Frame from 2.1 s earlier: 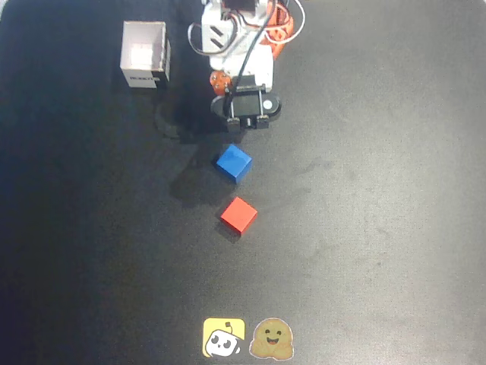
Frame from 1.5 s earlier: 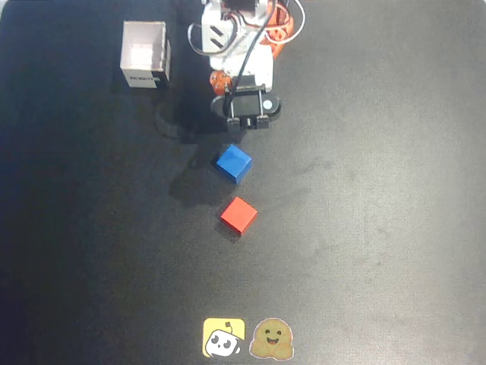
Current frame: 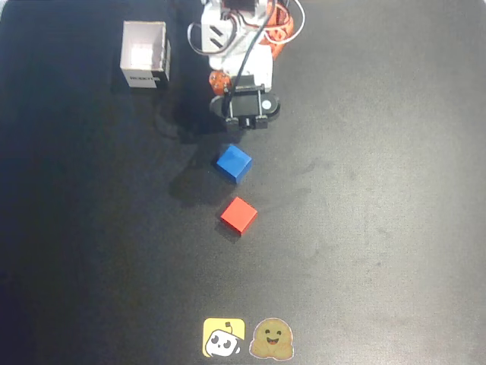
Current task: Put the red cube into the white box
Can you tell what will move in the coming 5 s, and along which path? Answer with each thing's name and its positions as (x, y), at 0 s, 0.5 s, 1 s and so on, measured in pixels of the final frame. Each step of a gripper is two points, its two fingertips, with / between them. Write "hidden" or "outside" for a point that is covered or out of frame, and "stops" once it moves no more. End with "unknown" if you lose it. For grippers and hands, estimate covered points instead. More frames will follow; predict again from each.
gripper: (241, 126)/(241, 126) (240, 126)/(239, 126) (221, 156)/(221, 156) (236, 196)/(235, 196) (239, 203)/(236, 205) (239, 206)/(225, 218) (244, 209)/(227, 226) (247, 199)/(230, 217) (247, 196)/(229, 215) (249, 201)/(231, 219) (249, 206)/(238, 217)

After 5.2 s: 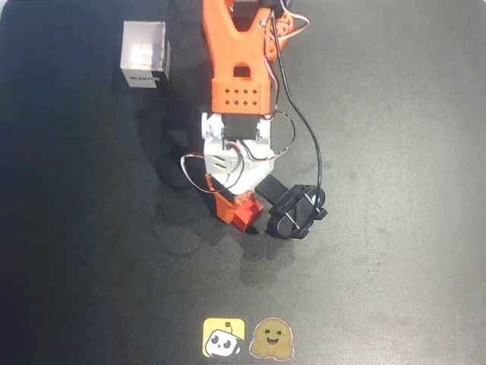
red cube: (246, 213) (201, 180) (156, 146) (125, 100) (120, 52) (124, 38) (133, 42) (137, 49) (136, 47) hidden hidden
gripper: (246, 205)/(234, 215) (234, 196)/(221, 206) (177, 181)/(159, 185) (131, 112)/(113, 106) (132, 64)/(117, 54) (138, 39)/(125, 27) (151, 46)/(139, 36) (152, 52)/(140, 42) (151, 49)/(136, 36) (149, 45)/(148, 44) (130, 79)/(130, 79)

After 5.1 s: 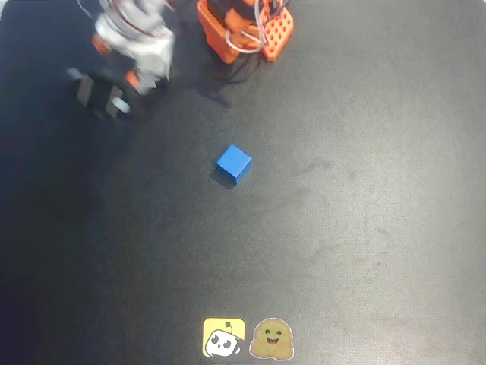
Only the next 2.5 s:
gripper: (139, 94)/(139, 94) (223, 140)/(223, 140) (244, 128)/(243, 128) (245, 125)/(245, 125) (241, 127)/(240, 127) (241, 127)/(240, 127)

